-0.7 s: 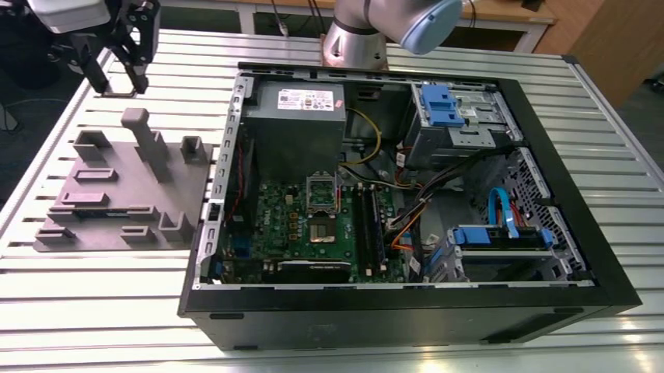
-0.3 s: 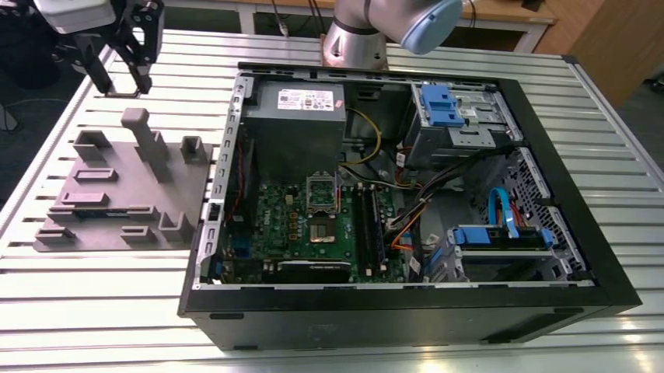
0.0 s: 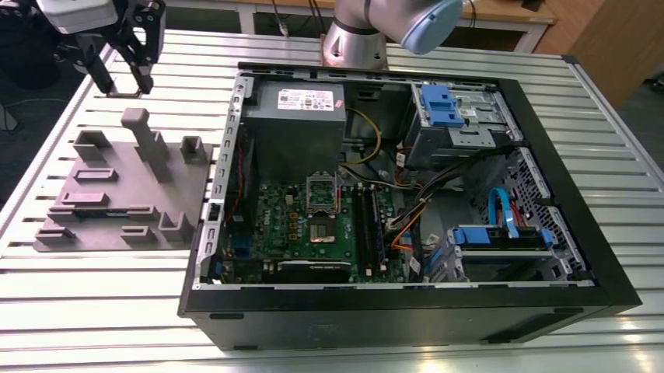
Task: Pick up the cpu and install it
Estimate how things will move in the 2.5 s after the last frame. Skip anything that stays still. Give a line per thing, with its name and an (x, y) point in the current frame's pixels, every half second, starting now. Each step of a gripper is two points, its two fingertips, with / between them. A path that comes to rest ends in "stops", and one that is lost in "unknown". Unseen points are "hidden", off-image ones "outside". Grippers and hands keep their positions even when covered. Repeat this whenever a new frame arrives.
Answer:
thin square CPU chip: (123, 94) (126, 95) (129, 95) (132, 95) (136, 95) (138, 95)
gripper: (147, 94)/(112, 93) (149, 94)/(115, 93) (151, 94)/(117, 94) (153, 94)/(119, 94) (156, 94)/(122, 94) (162, 94)/(128, 94)

